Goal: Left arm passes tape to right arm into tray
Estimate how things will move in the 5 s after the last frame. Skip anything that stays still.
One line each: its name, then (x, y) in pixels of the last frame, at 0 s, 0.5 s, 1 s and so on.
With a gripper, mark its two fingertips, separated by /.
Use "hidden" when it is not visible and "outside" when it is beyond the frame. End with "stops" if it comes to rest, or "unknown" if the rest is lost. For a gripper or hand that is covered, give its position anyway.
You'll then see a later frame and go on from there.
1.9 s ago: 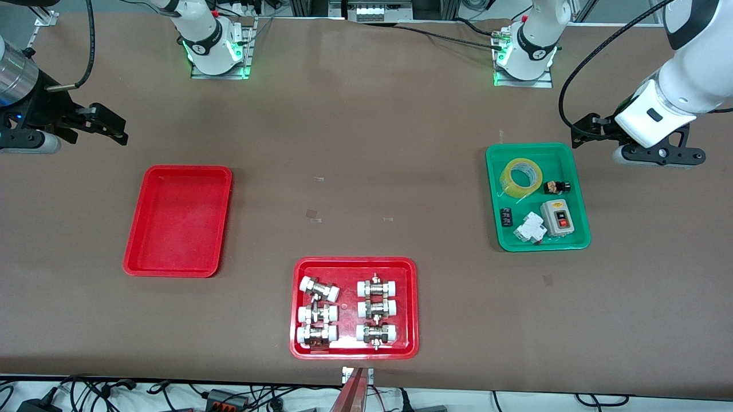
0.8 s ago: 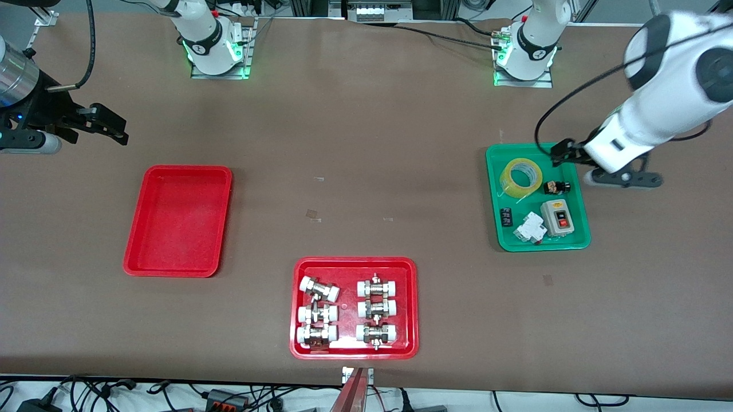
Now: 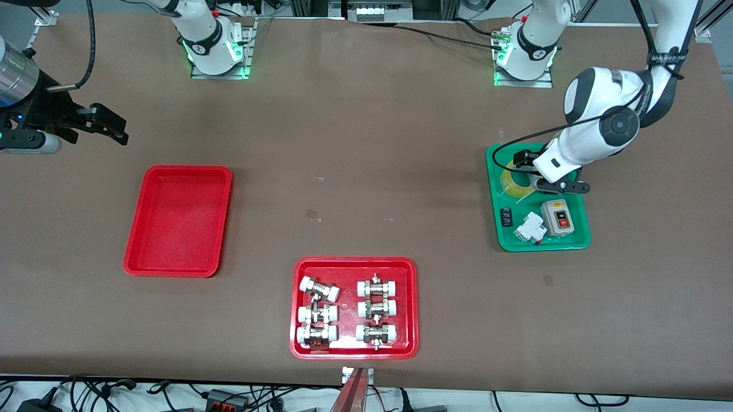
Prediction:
yellow tape roll: (521, 177) (521, 174) (520, 171) (520, 168) (540, 170) (555, 168) (535, 158) (443, 153) (363, 163) (317, 171) (293, 184)
robot's left gripper: (518, 165)/(549, 168) (516, 165)/(544, 167) (519, 166)/(544, 167) (531, 168)/(538, 169) (546, 173)/(554, 174) (577, 167)/(587, 169) (565, 160)/(575, 163) (458, 145)/(468, 145) (369, 159)/(377, 158) (324, 164)/(331, 161) (297, 165)/(300, 158)
robot's right gripper: (78, 139)/(124, 141) (78, 139)/(124, 141) (78, 139)/(124, 140) (78, 138)/(124, 139) (74, 139)/(121, 140) (63, 141)/(109, 144) (64, 140)/(110, 143) (69, 136)/(114, 138) (70, 135)/(116, 137) (74, 135)/(119, 137) (112, 134)/(150, 131)

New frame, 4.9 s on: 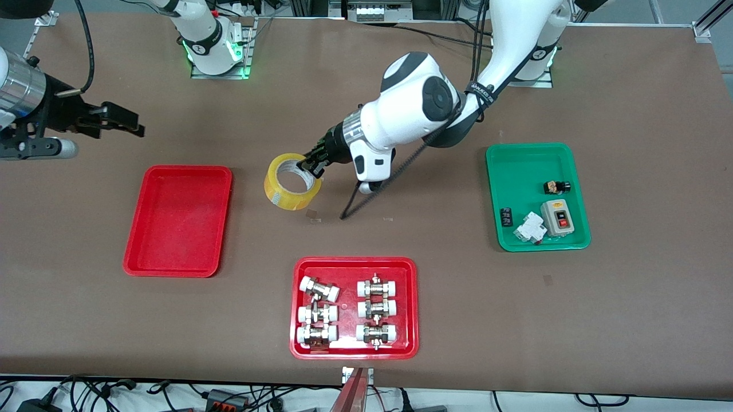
yellow tape roll: (293, 182) (294, 189) (293, 191) (293, 192) (293, 192) (291, 193) (289, 196) (261, 198) (228, 200) (195, 202) (187, 208)
robot's left gripper: (299, 166)/(303, 160) (297, 172)/(300, 164) (297, 175)/(300, 167) (297, 176)/(301, 168) (297, 176)/(301, 169) (297, 177)/(301, 170) (334, 199)/(349, 175) (422, 173)/(456, 157) (494, 147)/(536, 141) (525, 134)/(569, 136) (524, 120)/(568, 124)
robot's right gripper: (99, 134)/(140, 133) (168, 150)/(193, 138) (223, 192)/(237, 183) (260, 198)/(278, 189) (269, 202)/(286, 194) (275, 202)/(286, 196) (273, 203)/(284, 198) (220, 210)/(230, 206) (179, 209)/(184, 203) (179, 207)/(182, 200) (166, 222)/(178, 204)

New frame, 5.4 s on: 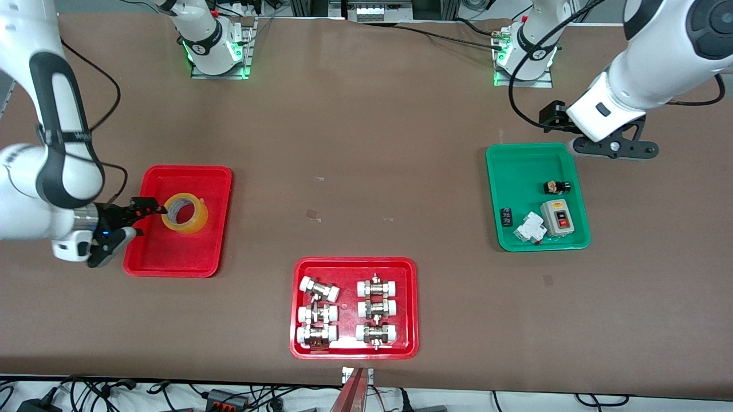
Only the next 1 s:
robot's left gripper: (547, 128)/(592, 132) (547, 131)/(593, 135) (573, 148)/(619, 152)
robot's right gripper: (142, 231)/(163, 210) (95, 191)/(131, 179) (73, 155)/(114, 154)

